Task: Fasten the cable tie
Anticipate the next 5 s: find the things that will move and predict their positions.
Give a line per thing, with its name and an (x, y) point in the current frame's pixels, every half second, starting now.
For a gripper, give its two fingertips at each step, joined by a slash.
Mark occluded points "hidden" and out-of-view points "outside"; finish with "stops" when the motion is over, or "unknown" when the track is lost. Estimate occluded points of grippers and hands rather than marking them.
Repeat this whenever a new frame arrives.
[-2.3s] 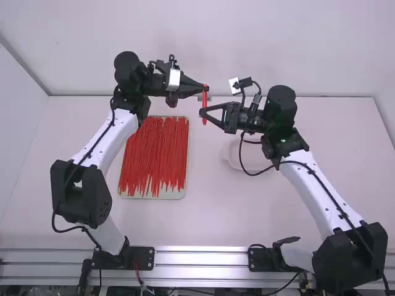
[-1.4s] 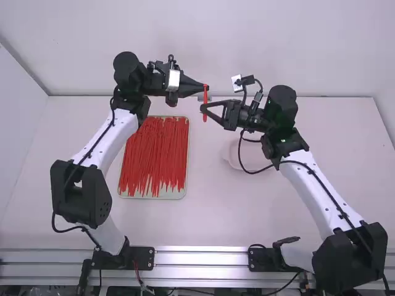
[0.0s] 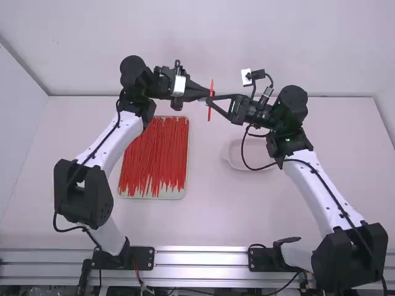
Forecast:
red cable tie: (210, 101) (212, 106) (214, 111) (215, 115) (215, 116) (215, 118) (215, 121) (215, 123) (217, 121) (219, 112) (220, 98)
robot's left gripper: (214, 94)/(214, 94) (217, 94)/(217, 94) (220, 105)/(220, 105) (221, 108)/(221, 108) (221, 108)/(221, 108) (221, 109)/(221, 109) (220, 117)/(220, 117) (216, 134)/(216, 134) (216, 137)/(216, 137) (212, 126)/(212, 126) (212, 110)/(212, 110)
robot's right gripper: (208, 99)/(208, 99) (212, 99)/(213, 98) (223, 93)/(225, 93) (219, 96)/(220, 96) (219, 96)/(219, 96) (219, 97)/(219, 97) (218, 100)/(218, 100) (218, 99)/(218, 99) (222, 97)/(222, 97) (228, 97)/(227, 96) (219, 106)/(218, 103)

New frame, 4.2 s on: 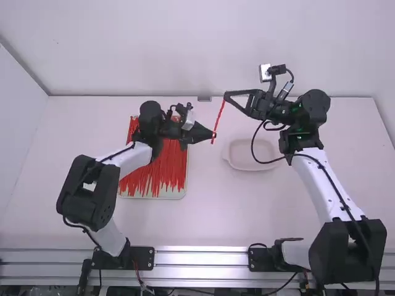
red cable tie: (218, 120) (219, 106) (220, 93) (223, 86) (227, 86) (240, 91) (256, 101) (255, 120) (250, 133) (246, 146) (249, 154)
robot's left gripper: (216, 135)/(216, 135) (209, 117)/(209, 117) (214, 109)/(214, 109) (223, 114)/(223, 114) (223, 113)/(223, 116) (214, 90)/(214, 109) (205, 101)/(210, 113) (190, 117)/(202, 125) (187, 125)/(200, 132) (186, 125)/(199, 131) (183, 130)/(197, 134)
robot's right gripper: (225, 95)/(225, 95) (228, 100)/(228, 98) (219, 106)/(218, 103) (219, 104)/(218, 102) (219, 102)/(219, 102) (239, 95)/(239, 95) (250, 113)/(250, 113) (251, 131)/(251, 131) (249, 140)/(249, 140) (238, 145)/(252, 147) (240, 143)/(262, 146)

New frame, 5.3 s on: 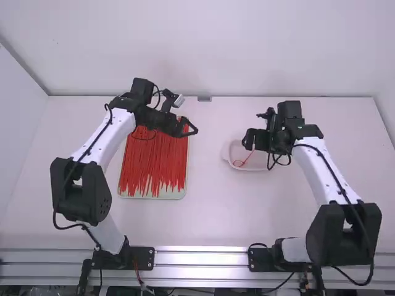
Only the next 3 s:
robot's left gripper: (183, 126)/(197, 131) (161, 118)/(175, 120) (149, 116)/(161, 119) (132, 123)/(136, 124) (127, 150)/(127, 150) (130, 169)/(130, 169) (130, 173)/(130, 173)
robot's right gripper: (243, 142)/(266, 145) (260, 139)/(281, 139) (275, 140)/(289, 140) (281, 154)/(285, 154) (279, 173)/(279, 173) (280, 172)/(280, 172) (284, 169)/(284, 169)

